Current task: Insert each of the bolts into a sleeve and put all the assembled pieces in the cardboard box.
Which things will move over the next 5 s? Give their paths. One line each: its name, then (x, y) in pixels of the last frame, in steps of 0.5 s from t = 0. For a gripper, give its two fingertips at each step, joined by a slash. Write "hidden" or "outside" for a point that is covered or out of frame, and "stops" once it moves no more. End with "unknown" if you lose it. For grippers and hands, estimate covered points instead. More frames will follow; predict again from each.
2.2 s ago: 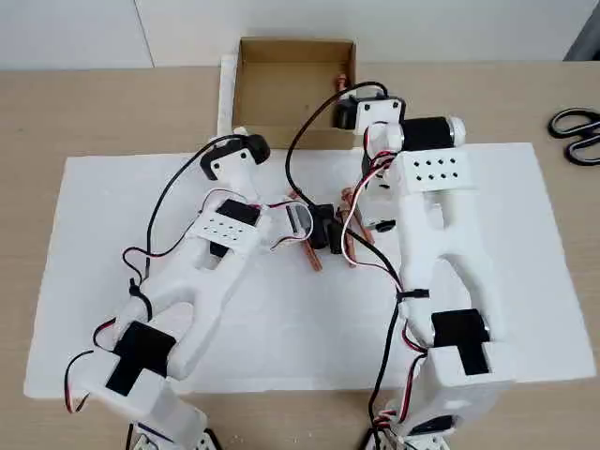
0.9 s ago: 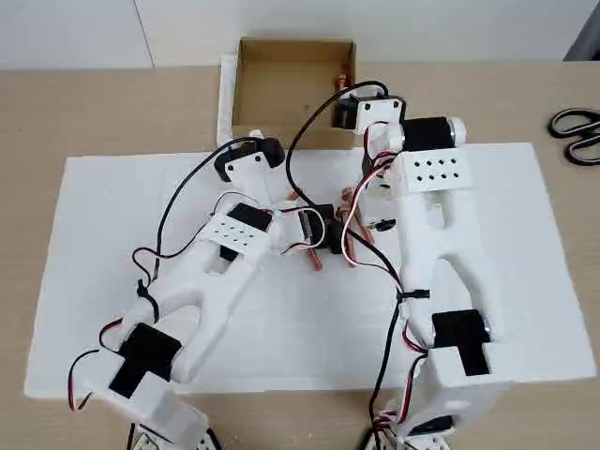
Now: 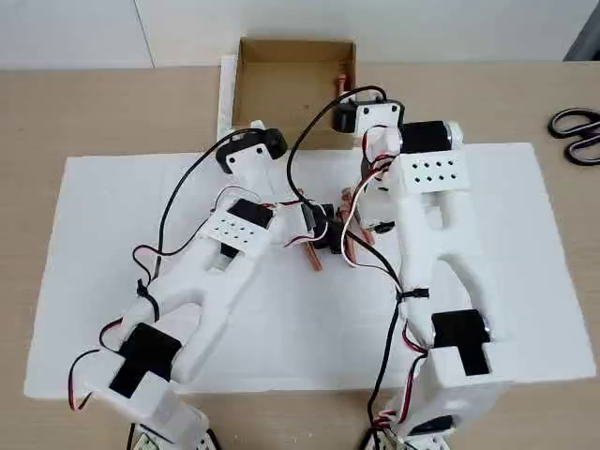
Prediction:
copper bolt: (306, 242) (302, 244) (294, 246) (297, 241) (289, 230) (272, 218) (255, 206) (251, 203) (251, 203) (262, 172) (296, 174)
black sleeve: hidden hidden hidden hidden hidden hidden hidden hidden (390, 224) (349, 226) (323, 239)
left gripper: (285, 229)/(311, 222) (284, 236)/(304, 231) (285, 235)/(297, 232) (289, 229)/(300, 226) (281, 216)/(293, 214) (264, 202)/(276, 199) (247, 188)/(259, 185) (244, 185)/(256, 182) (244, 185)/(256, 182) (256, 153)/(272, 153) (290, 157)/(308, 157)
right gripper: (368, 190)/(370, 208) (368, 190)/(370, 208) (368, 190)/(370, 208) (368, 190)/(370, 208) (378, 192)/(385, 205) (394, 196)/(409, 202) (409, 201)/(434, 198) (392, 223)/(415, 218) (374, 222)/(400, 224) (334, 226)/(359, 220) (310, 239)/(334, 233)

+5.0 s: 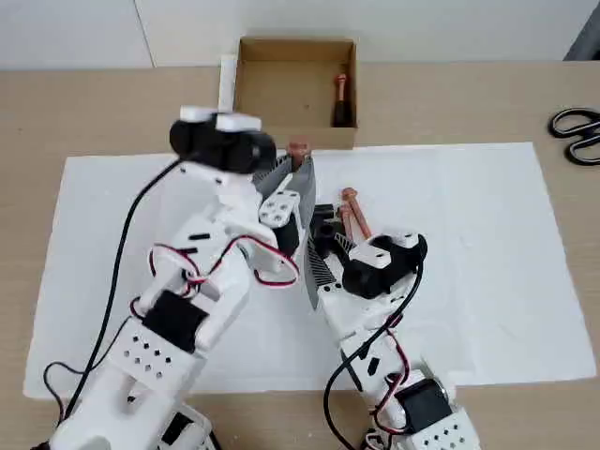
copper bolt: (296, 174) (300, 183) (310, 190) (319, 198) (314, 215) (314, 224) (314, 232) (315, 240) (331, 241) (355, 196) (364, 98)
black sleeve: (323, 239) (317, 246) (317, 247) hidden hidden hidden hidden (316, 249) (331, 250) (356, 210) (362, 112)
left gripper: (290, 157)/(308, 157) (293, 164)/(312, 163) (303, 173)/(322, 175) (310, 182)/(331, 185) (304, 200)/(326, 205) (304, 212)/(325, 217) (300, 219)/(330, 225) (284, 216)/(326, 223) (211, 209)/(256, 212) (132, 219)/(171, 218) (133, 233)/(170, 233)
right gripper: (310, 239)/(334, 233) (304, 246)/(324, 239) (304, 247)/(324, 240) (304, 247)/(324, 240) (304, 247)/(324, 240) (304, 247)/(324, 240) (304, 247)/(325, 240) (304, 248)/(326, 241) (319, 249)/(342, 242) (345, 209)/(368, 203) (349, 110)/(373, 105)

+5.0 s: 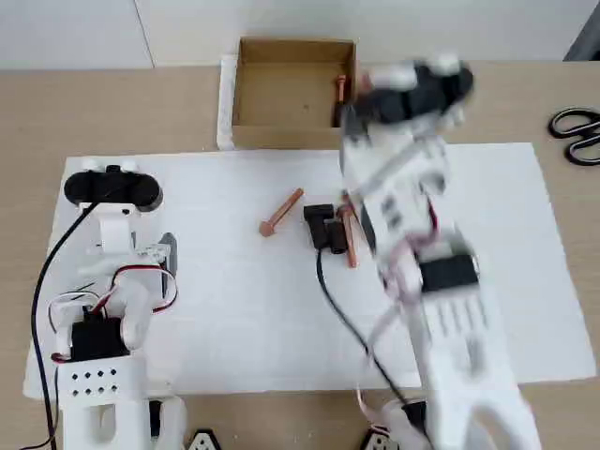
copper bolt: (364, 98) hidden hidden hidden hidden hidden (325, 102) stops
black sleeve: (362, 112) (329, 61) (319, 78) hidden hidden hidden (325, 110) stops
left gripper: (133, 233)/(170, 233) (134, 237)/(170, 237) (139, 247)/(173, 247) (139, 247)/(173, 247) (139, 247)/(173, 247) (141, 251)/(175, 252) (170, 251)/(204, 253) (178, 258)/(212, 262) stops
right gripper: (349, 110)/(373, 105) (320, 64)/(339, 60) (313, 86)/(330, 85) (314, 104)/(333, 102) (312, 97)/(337, 94) (320, 82)/(348, 78) (343, 98)/(374, 95) (341, 175)/(371, 170) (307, 217)/(334, 210) (306, 230)/(331, 223) (304, 234)/(329, 228)

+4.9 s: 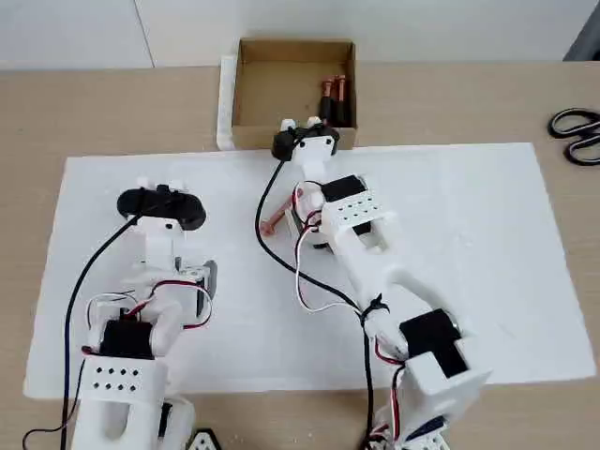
left gripper: (178, 258)/(212, 262) (179, 259)/(213, 262) (179, 259)/(213, 262) (179, 259)/(213, 262) (179, 259)/(213, 262) (179, 259)/(213, 262) (179, 259)/(213, 262) (179, 259)/(213, 262) (179, 259)/(213, 262) (172, 240)/(207, 243) (211, 184)/(244, 187)
right gripper: (304, 233)/(330, 228) (307, 234)/(327, 230) (302, 236)/(320, 233) (356, 226)/(365, 236) (387, 223)/(390, 240) (382, 228)/(385, 246) (376, 234)/(381, 252) (371, 237)/(375, 255) (375, 236)/(380, 254) (390, 212)/(392, 230) (403, 206)/(403, 224)

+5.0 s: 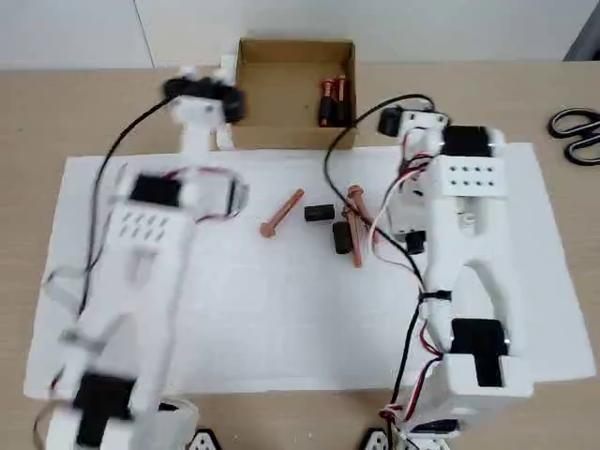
copper bolt: (365, 214) (365, 214) (365, 214) (364, 214) (362, 212) (362, 209) (361, 210) (361, 210) (360, 210) (362, 205) (358, 179)
left gripper: (211, 184)/(244, 187) (316, 182)/(346, 182) (344, 199)/(372, 195) (348, 202)/(370, 199) (352, 202)/(367, 200) (355, 191)/(372, 189) (353, 187)/(375, 184) (353, 192)/(372, 190) (353, 197)/(368, 196) (357, 195)/(368, 194) (352, 168)/(364, 167)
right gripper: (403, 206)/(403, 224) (480, 215)/(474, 233) (498, 219)/(490, 236) stops

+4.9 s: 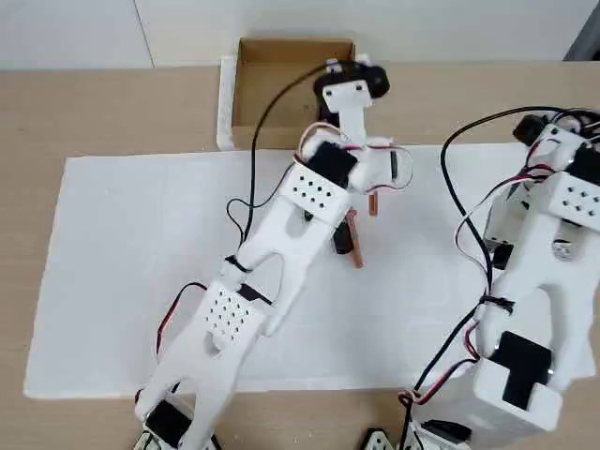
copper bolt: (372, 183) (301, 166) (260, 218) (234, 249) (219, 265) (212, 267) (208, 266) (208, 266) (209, 266) (198, 253) (177, 253)
left gripper: (366, 172)/(378, 171) (296, 152)/(308, 154) (257, 205)/(270, 208) (232, 236)/(244, 238) (215, 250)/(227, 252) (208, 252)/(221, 254) (203, 251)/(217, 253) (203, 255)/(220, 257) (204, 255)/(219, 258) (194, 241)/(206, 243) (171, 236)/(185, 237)
right gripper: (498, 219)/(490, 236) (498, 219)/(490, 236) (498, 219)/(490, 236) (492, 221)/(486, 238) (484, 223)/(478, 240) (482, 223)/(476, 241) (482, 223)/(476, 241) (482, 223)/(476, 241) (482, 223)/(476, 241) (472, 213)/(468, 231) (459, 220)/(473, 231)

